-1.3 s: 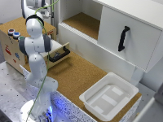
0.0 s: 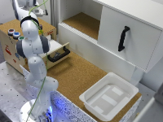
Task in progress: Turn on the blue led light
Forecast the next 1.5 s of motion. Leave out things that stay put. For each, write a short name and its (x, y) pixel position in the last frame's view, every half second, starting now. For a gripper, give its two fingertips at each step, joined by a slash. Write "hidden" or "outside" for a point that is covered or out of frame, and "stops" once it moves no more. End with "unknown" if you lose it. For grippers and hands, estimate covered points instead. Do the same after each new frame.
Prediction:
gripper: (33, 21)/(23, 21) (20, 19)/(10, 21) (17, 18)/(8, 22) (16, 21)/(11, 23)

